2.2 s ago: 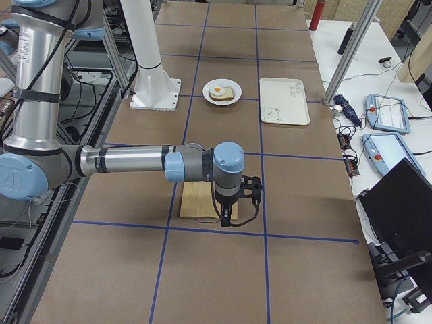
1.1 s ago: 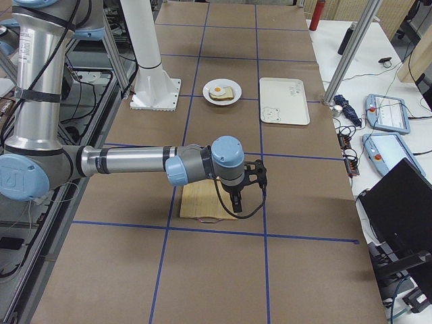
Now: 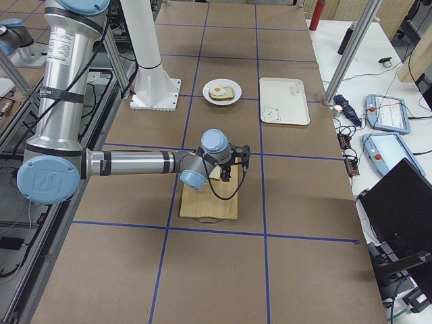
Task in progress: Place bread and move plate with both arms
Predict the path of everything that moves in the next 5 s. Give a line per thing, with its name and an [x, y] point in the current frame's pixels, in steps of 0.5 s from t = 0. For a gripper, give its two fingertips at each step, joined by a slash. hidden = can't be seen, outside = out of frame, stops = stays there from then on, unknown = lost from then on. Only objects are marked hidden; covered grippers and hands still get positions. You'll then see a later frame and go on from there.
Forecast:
plain bread slice: [212, 172] [212, 172] [212, 172] [212, 172] [212, 172] [212, 172] [212, 168] [215, 155] [221, 126] [226, 98] [223, 90]
robot's right gripper: [229, 161]/[228, 180] [222, 167]/[220, 182] [216, 172]/[215, 184] [215, 172]/[214, 182] [214, 173]/[214, 179] [213, 175]/[213, 176] [213, 173]/[213, 173] [218, 161]/[218, 162] [235, 134]/[235, 134] [236, 101]/[236, 102] [227, 85]/[227, 86]

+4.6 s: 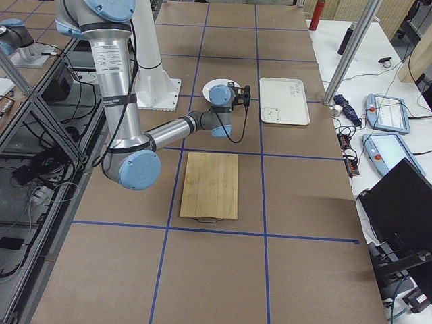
plain bread slice: [227, 95] [223, 89] stops
robot's left gripper: outside outside outside outside outside outside outside outside outside [249, 11]/[245, 10] [238, 31]/[236, 29]
robot's right gripper: [235, 99]/[235, 99] [228, 85]/[228, 85] [229, 89]/[229, 89] [224, 93]/[224, 93] [230, 93]/[230, 95] [246, 81]/[246, 97] [266, 97]/[264, 113] [266, 145]/[269, 162] [241, 194]/[245, 216] [218, 221]/[221, 245] [217, 222]/[220, 246]

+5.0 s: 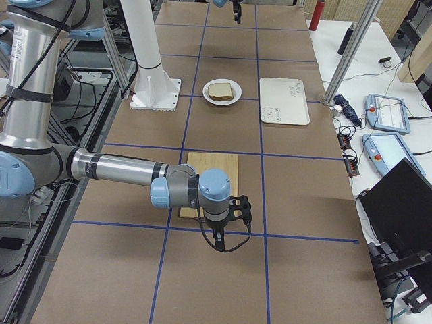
robot's left gripper: [238, 30]/[236, 27] [228, 52]/[227, 49] [221, 69]/[222, 66] [222, 75]/[224, 72] [223, 79]/[225, 77] [223, 80]/[225, 78] [222, 82]/[224, 80] [221, 83]/[223, 82] [219, 85]/[220, 84] stops

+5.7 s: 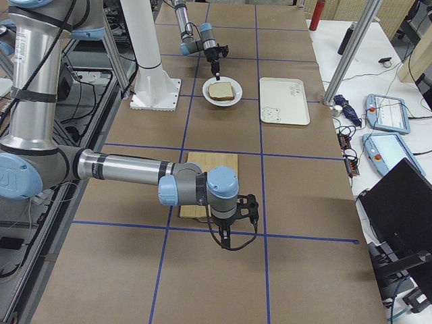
plain bread slice: [221, 90] [235, 83] [253, 82] [273, 84] [290, 86] [292, 93] stops
white plate with egg toast: [222, 91] [236, 85] [253, 83] [272, 85] [288, 87] [287, 93] stops
robot's left gripper: [219, 83]/[219, 83] [226, 78]/[226, 78] [244, 76]/[244, 75] [264, 79]/[265, 79] [273, 84]/[273, 84] [273, 89]/[274, 88] [263, 92]/[273, 86] [254, 87]/[263, 82] [245, 78]/[246, 80] [248, 60]/[244, 68] [258, 39]/[252, 48]

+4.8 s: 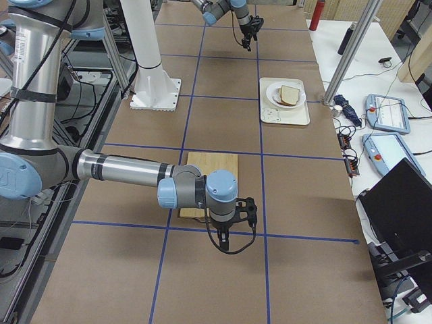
robot's left gripper: [256, 46]/[250, 55] [256, 29]/[252, 38] [253, 17]/[249, 24] [245, 4]/[242, 10] outside/[234, 4] outside/[230, 4] stops

